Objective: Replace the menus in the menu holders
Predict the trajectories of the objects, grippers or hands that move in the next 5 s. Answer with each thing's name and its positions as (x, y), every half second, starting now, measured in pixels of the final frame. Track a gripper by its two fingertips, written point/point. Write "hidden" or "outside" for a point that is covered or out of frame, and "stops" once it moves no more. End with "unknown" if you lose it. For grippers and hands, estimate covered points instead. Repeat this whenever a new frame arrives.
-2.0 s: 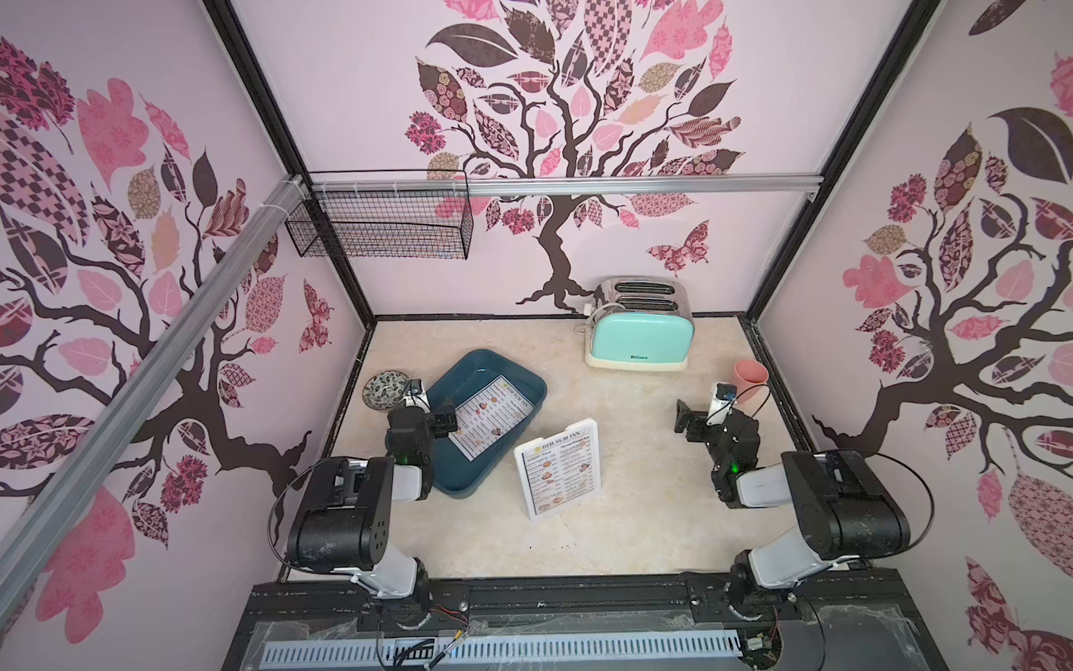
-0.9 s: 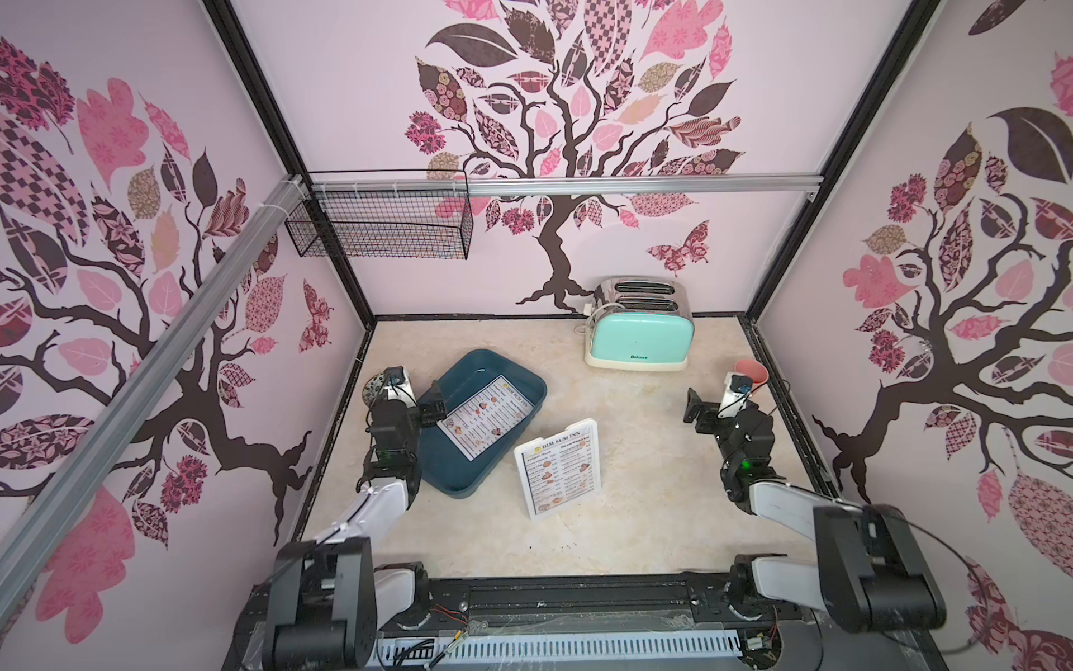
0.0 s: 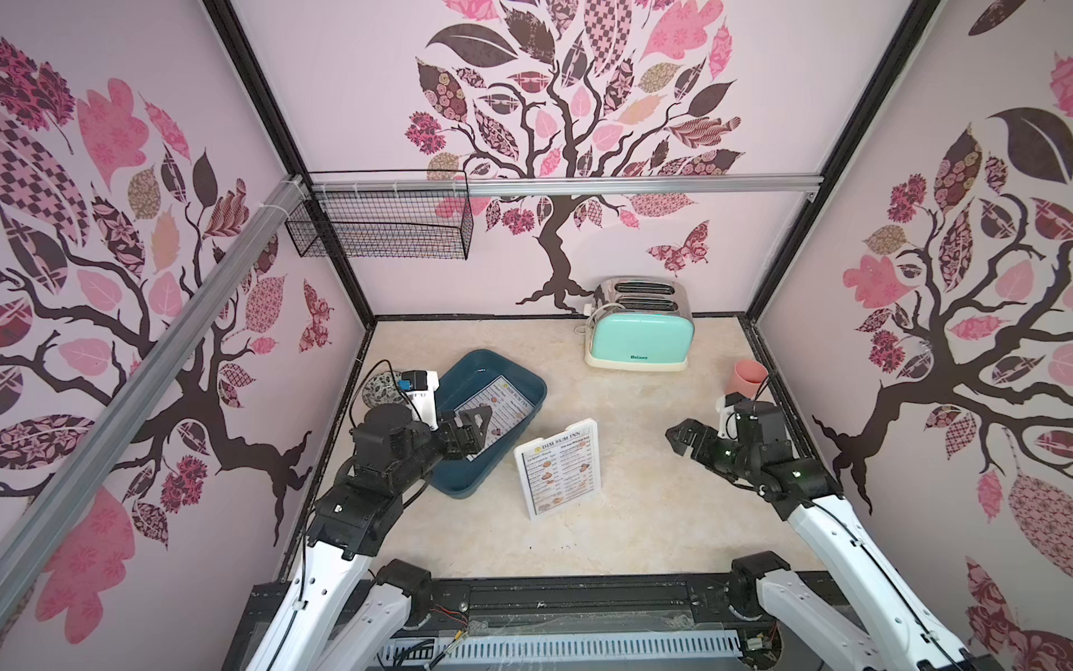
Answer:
white menu holder: (558, 470) (558, 470) (562, 470) (562, 475) (562, 476) (569, 476) (587, 476) stops
printed menu sheet: (560, 468) (560, 468) (563, 468) (565, 472) (564, 474) (571, 475) (590, 475) stops
robot's left gripper: (458, 412)/(492, 410) (508, 462)/(538, 467) (527, 468)/(548, 473) (540, 478)/(558, 484) (527, 475)/(543, 480) (537, 473)/(542, 475) (562, 471)/(568, 475) (544, 428)/(568, 441) (571, 435)/(588, 442) (579, 438)/(590, 442) (587, 441)/(594, 444)
robot's right gripper: (666, 433)/(700, 451) (613, 483)/(647, 494) (601, 482)/(634, 492) (597, 469)/(632, 480) (595, 458)/(629, 469) (606, 465)/(641, 475) (623, 458)/(659, 470) (632, 472)/(667, 483) (617, 488)/(653, 499) stops

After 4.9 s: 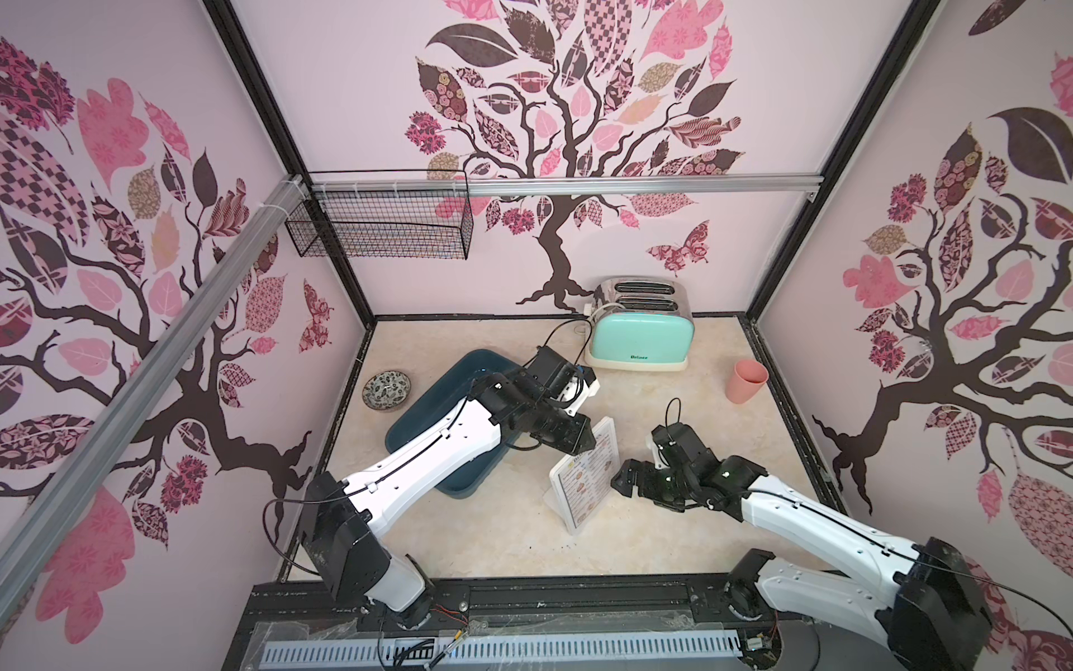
printed menu sheet: (588, 475) (588, 475) (588, 469) (588, 468) (588, 468) (588, 467) (588, 462) (595, 438) (631, 422) (712, 496) (701, 510)
robot's left gripper: (587, 441)/(594, 444) (587, 442)/(594, 444) (584, 423)/(597, 428) (569, 434)/(585, 441) (579, 440)/(585, 442) (581, 439)/(582, 440) (580, 437)/(580, 437) (590, 396)/(591, 396) (623, 415)/(623, 415) (720, 509)/(720, 509) (695, 466)/(695, 466)
robot's right gripper: (612, 483)/(647, 495) (610, 483)/(646, 495) (611, 482)/(647, 494) (613, 481)/(648, 493) (613, 481)/(648, 493) (614, 482)/(650, 493) (615, 482)/(650, 494) (642, 443)/(682, 449) (733, 384)/(794, 390) (873, 361)/(969, 378) (761, 366)/(834, 362)

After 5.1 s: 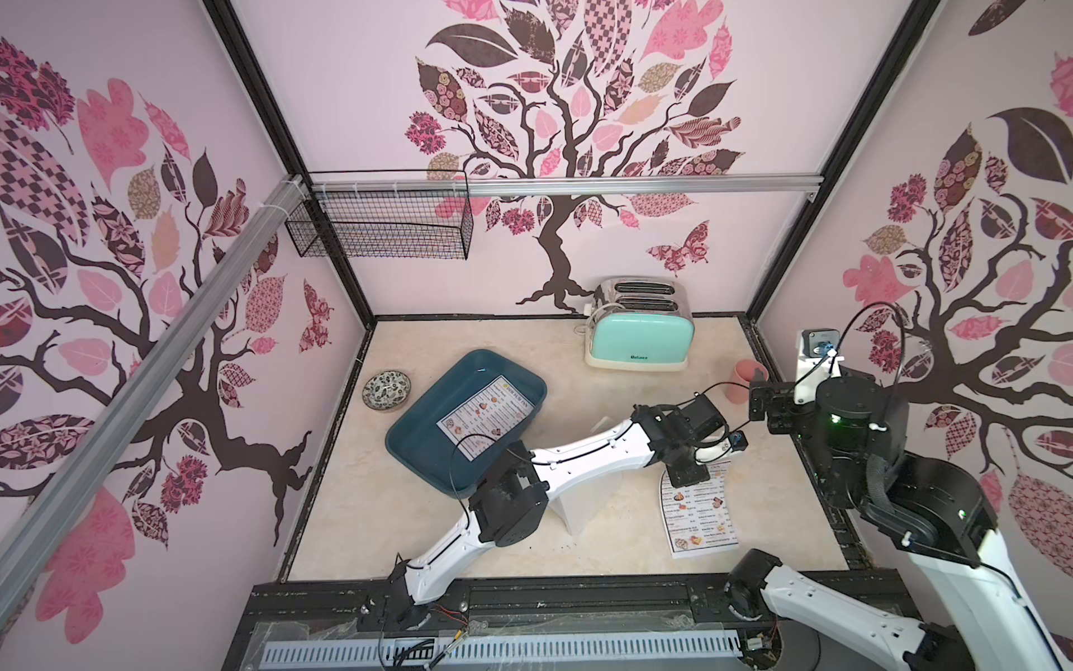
printed menu sheet: (485, 418) (485, 418) (485, 418) hidden (485, 418) (485, 418) (486, 417) (492, 417) (505, 420) (516, 416) (523, 409)
teal plastic tray: (466, 423) (466, 423) (466, 423) (466, 423) (466, 423) (466, 423) (467, 422) (474, 421) (487, 423) stops
robot's left gripper: (694, 465)/(694, 465) (684, 448)/(688, 464) (689, 406)/(699, 435) (522, 363)/(552, 369) (430, 422)/(455, 406) (424, 453)/(446, 434) (413, 455)/(434, 436) (420, 457)/(440, 437) (458, 451)/(476, 433) (477, 435)/(493, 419) (495, 427)/(510, 412)
robot's right gripper: (756, 370)/(828, 365) (757, 376)/(828, 373) (777, 360)/(853, 362) (694, 370)/(752, 367) (613, 378)/(656, 375) (552, 379)/(580, 370) (530, 384)/(549, 378) (547, 385)/(558, 382) (565, 398)/(573, 397) stops

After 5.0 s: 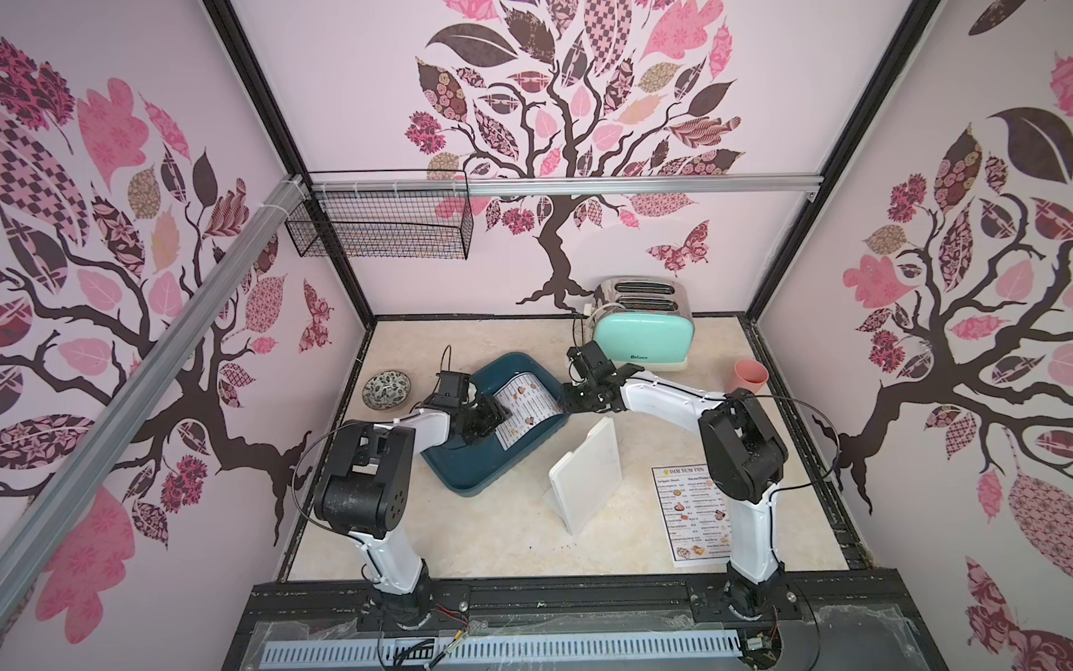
robot's right gripper: (558, 402)/(572, 401) (559, 388)/(578, 387) (555, 360)/(578, 373) (548, 375)/(569, 398) (540, 380)/(562, 406) (532, 380)/(556, 408) (531, 377)/(549, 405) (534, 375)/(545, 398) (535, 375)/(543, 391) (536, 380)/(542, 391) (538, 382)/(538, 383)

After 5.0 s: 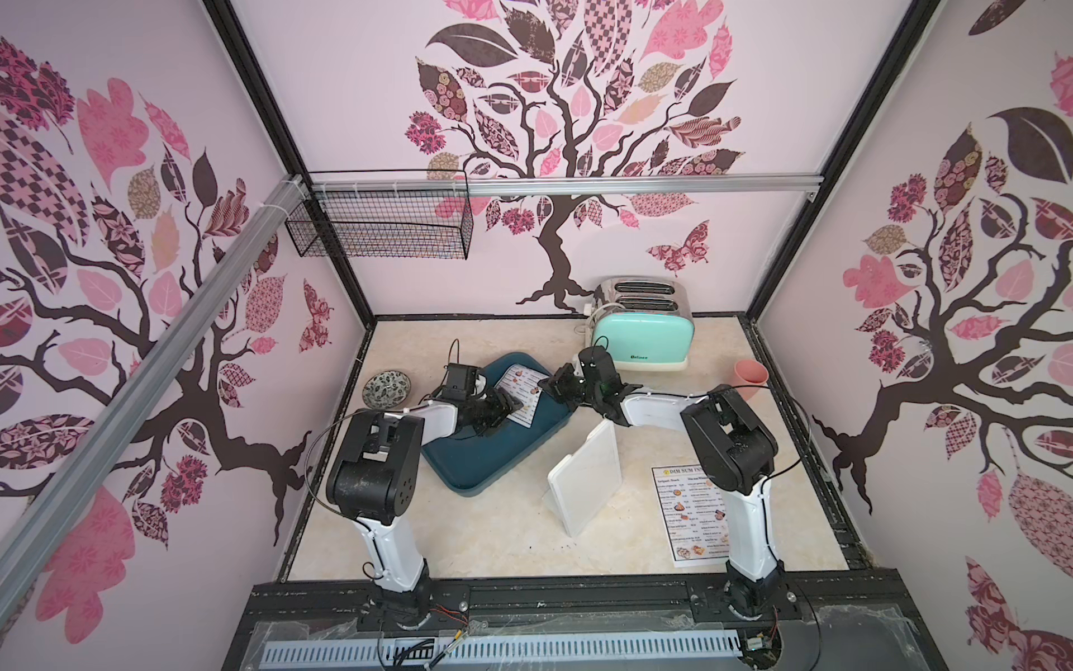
printed menu sheet: (520, 394) (521, 362) (566, 319) (589, 349) (575, 384) (563, 404) (554, 402) (549, 400) (543, 403) (529, 409) (505, 434)
robot's left gripper: (507, 417)/(521, 402) (437, 372)/(462, 359) (426, 328)/(454, 325) (494, 325)/(514, 344) (512, 356)/(520, 394) (513, 373)/(521, 408) (519, 392)/(521, 406) (521, 399)/(521, 406) (521, 400)/(521, 405) (507, 402)/(507, 402) (494, 449)/(494, 449)
robot's right gripper: (538, 383)/(538, 383) (538, 351)/(538, 351) (593, 324)/(594, 323) (620, 382)/(621, 381) (610, 410)/(610, 409) (601, 416)/(600, 415) (589, 411)/(589, 410) (584, 408)/(584, 407) (581, 410)/(581, 408) (593, 419)/(604, 375) (600, 427)/(614, 391)

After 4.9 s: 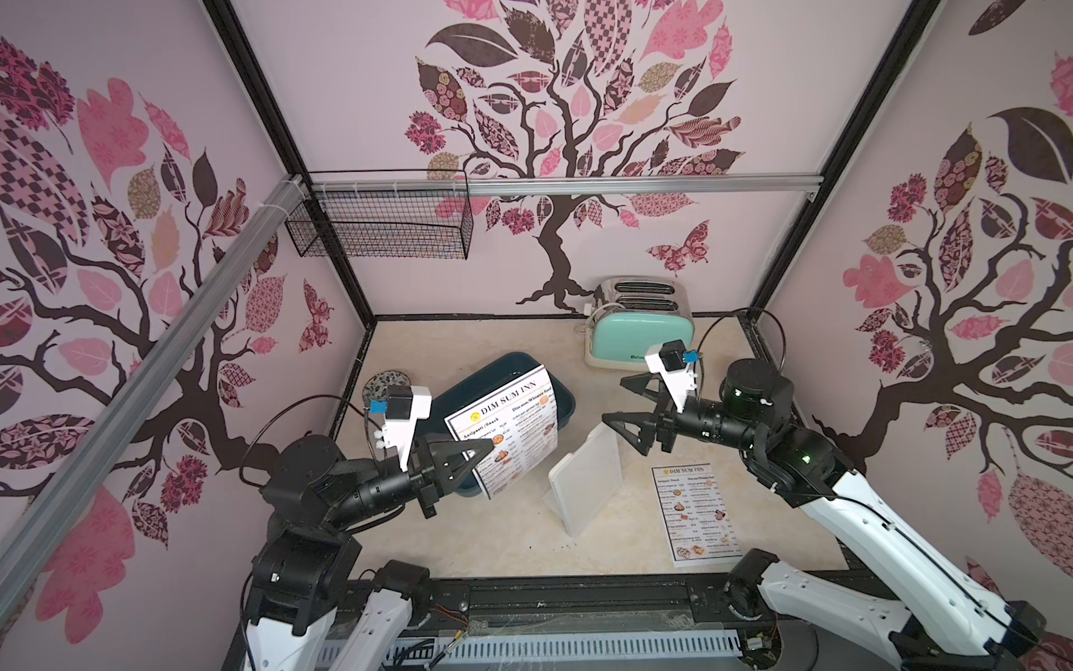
printed menu sheet: (505, 431) (508, 453) (507, 457) (505, 458) (505, 455) (503, 453) (503, 456) (503, 459) (502, 451) stops
robot's left gripper: (494, 442)/(494, 443) (498, 461)/(498, 462) stops
robot's right gripper: (602, 417)/(621, 383) (589, 451)/(585, 417) (578, 454)/(572, 425) (559, 464)/(554, 446) (547, 463)/(545, 455) (541, 456)/(540, 453) (537, 454)/(537, 452) (536, 454)/(535, 452) (536, 454)/(535, 452) (539, 450)/(536, 444) (540, 445)/(539, 442)

